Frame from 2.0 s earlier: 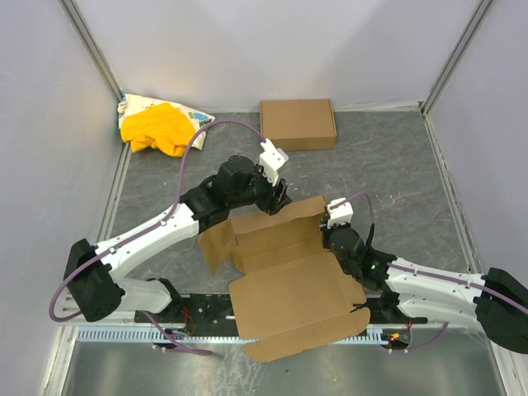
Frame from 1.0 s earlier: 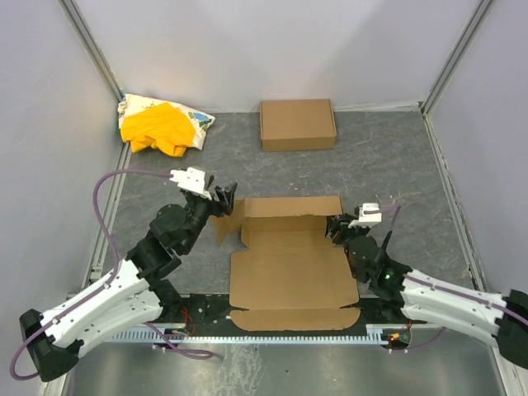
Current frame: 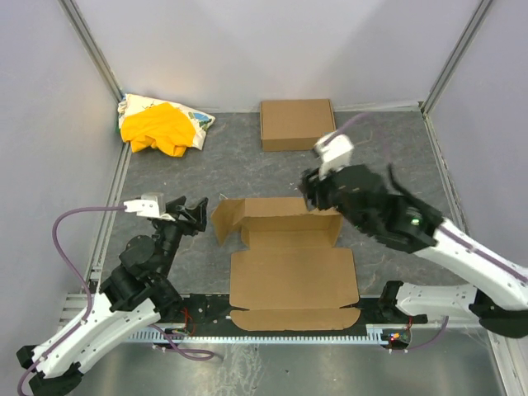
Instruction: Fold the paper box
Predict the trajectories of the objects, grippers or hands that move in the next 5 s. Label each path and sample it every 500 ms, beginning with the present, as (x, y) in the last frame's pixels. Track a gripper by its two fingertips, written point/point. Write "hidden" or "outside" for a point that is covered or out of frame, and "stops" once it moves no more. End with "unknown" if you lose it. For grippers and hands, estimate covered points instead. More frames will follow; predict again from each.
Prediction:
brown cardboard box with flaps: (290, 260) (290, 260) (290, 260) (283, 250) (282, 242) (291, 245) (296, 252) (298, 256) (303, 262) stops
robot's left gripper: (185, 196)/(206, 197) (185, 199)/(207, 200) (185, 200)/(206, 200) (185, 200)/(206, 200) (184, 196)/(206, 194) (178, 161)/(204, 155) (234, 168)/(244, 168) (243, 180)/(253, 187) (249, 197)/(260, 203) (259, 207)/(272, 220) (262, 208)/(276, 223)
robot's right gripper: (297, 185)/(318, 175) (300, 230)/(313, 209) (290, 229)/(299, 208) (300, 203)/(300, 203) (314, 194)/(314, 194) (318, 201)/(318, 201) (329, 206)/(329, 206) (324, 210)/(324, 210) (320, 215)/(321, 214) (318, 214)/(319, 214) (315, 214)/(316, 214)

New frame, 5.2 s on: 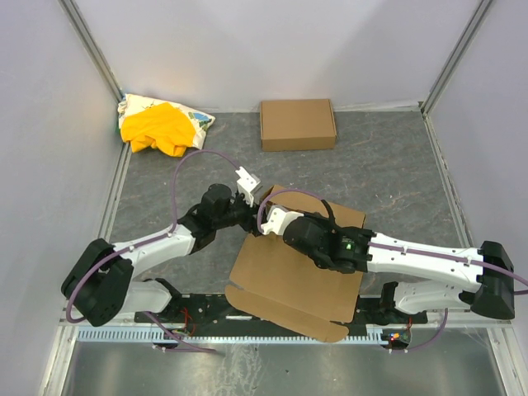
brown cardboard box with flaps: (299, 262) (296, 262) (292, 262) (289, 262) (286, 262) (284, 262) (279, 262) stops
robot's left gripper: (263, 209)/(276, 222) (263, 213)/(275, 222) (260, 213)/(266, 216) (260, 213)/(261, 213) (255, 212)/(258, 213) (238, 206)/(260, 210) (209, 208)/(234, 209) (173, 208)/(196, 206) (209, 235)/(235, 239) (219, 231)/(242, 232) (221, 228)/(245, 234)
robot's right gripper: (315, 214)/(315, 214) (314, 215)/(314, 215) (309, 217)/(309, 217) (305, 219)/(305, 219) (302, 220)/(302, 220) (299, 222)/(304, 217) (306, 216)/(316, 205) (301, 226)/(311, 212) (300, 224)/(311, 211) (310, 220)/(322, 209) (309, 218)/(321, 208)

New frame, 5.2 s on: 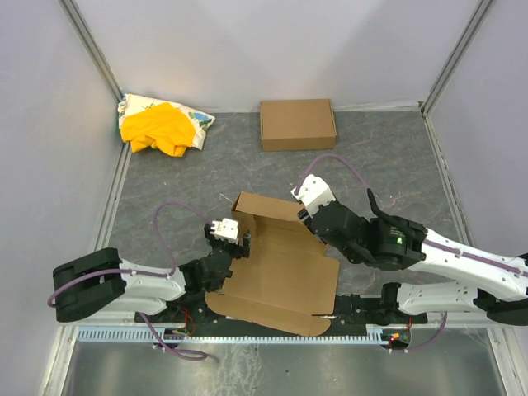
brown cardboard box with flaps: (276, 262) (276, 260) (279, 250) (281, 240) (281, 240) (281, 240) (281, 240) (281, 240) (284, 237) (314, 182) (320, 150)
robot's left gripper: (224, 224)/(248, 229) (233, 219)/(248, 222) (238, 208)/(239, 208) (226, 213)/(240, 212) (223, 215)/(246, 215) (202, 197)/(229, 197) (175, 164)/(212, 163) (176, 172)/(212, 174) (178, 174)/(214, 177) (177, 176)/(212, 178) (168, 174)/(204, 176)
robot's right gripper: (310, 218)/(323, 208) (312, 220)/(324, 210) (312, 220)/(324, 210) (313, 220)/(325, 210) (311, 221)/(325, 210) (290, 224)/(310, 217) (251, 208)/(270, 210) (253, 191)/(266, 197) (268, 186)/(273, 189) (259, 166)/(259, 166) (258, 185)/(258, 185)

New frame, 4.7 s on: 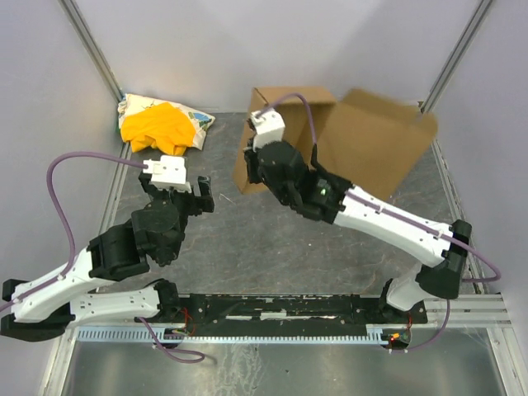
brown cardboard box with flaps: (334, 142) (310, 157) (302, 195) (300, 206) (300, 206) (301, 207) (301, 208) (299, 212) (297, 212) stops
robot's left gripper: (174, 174)/(209, 177) (162, 179)/(197, 180) (161, 191)/(195, 192) (172, 201)/(204, 203) (191, 212)/(221, 217) (194, 214)/(224, 218) stops
robot's right gripper: (248, 154)/(248, 154) (279, 219)/(279, 219) (298, 276)/(301, 257) (290, 260)/(308, 241) (313, 239)/(336, 242) (320, 238)/(340, 245) (331, 245)/(340, 247) (340, 243)/(340, 243) (335, 247)/(346, 246) (333, 255)/(345, 255) (337, 259)/(337, 259)

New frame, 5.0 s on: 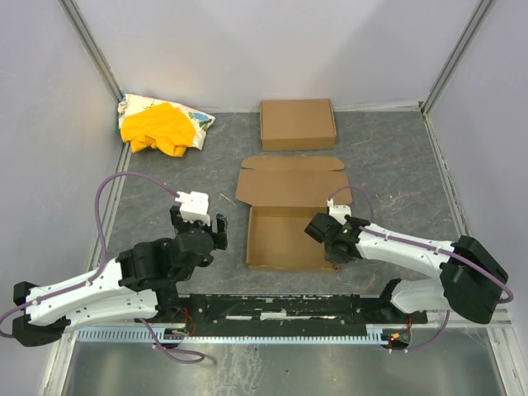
brown cardboard box with flaps: (293, 213) (278, 214) (278, 214) (278, 213) (276, 212) (276, 210) stops
robot's left gripper: (197, 216)/(226, 221) (199, 218)/(228, 223) (270, 255)/(282, 266) (299, 283)/(310, 302) (312, 279)/(325, 299) (307, 264)/(325, 283) (309, 257)/(330, 276) (270, 210)/(298, 222) (205, 137)/(233, 131) (202, 174)/(223, 168) (211, 181)/(231, 175)
robot's right gripper: (336, 258)/(337, 258) (319, 250)/(330, 250) (322, 235)/(338, 236) (318, 238)/(328, 240) (317, 243)/(323, 245) (317, 244)/(322, 245) (317, 245)/(323, 246) (318, 217)/(337, 219) (335, 144)/(356, 150) (333, 174)/(351, 181) (329, 180)/(345, 186)

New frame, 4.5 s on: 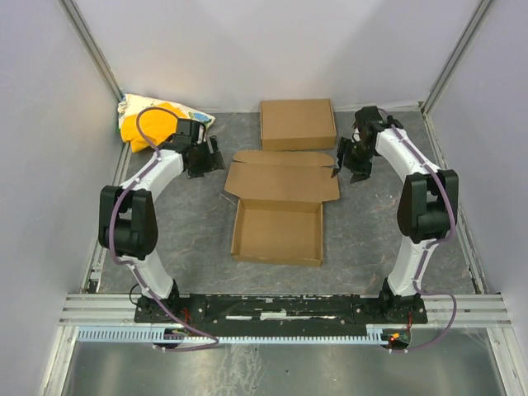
brown cardboard box with flaps: (280, 207) (279, 208) (278, 208) (277, 210) (279, 216) (274, 227) (274, 229) stops
robot's left gripper: (202, 174)/(224, 168) (211, 181)/(231, 175) (222, 174)/(240, 170) (227, 175)/(240, 172) (233, 175)/(241, 174) (248, 183)/(256, 183) (231, 179)/(247, 179) (211, 191)/(228, 190) (217, 200)/(230, 200) (232, 197)/(238, 197) (237, 198)/(243, 199)
robot's right gripper: (333, 175)/(351, 181) (328, 180)/(345, 186) (328, 182)/(333, 184) (327, 180)/(330, 180) (325, 180)/(325, 180) (319, 190)/(319, 190) (316, 189)/(328, 191) (321, 187)/(335, 188) (321, 194)/(332, 195) (323, 194)/(323, 194) (319, 194)/(319, 194)

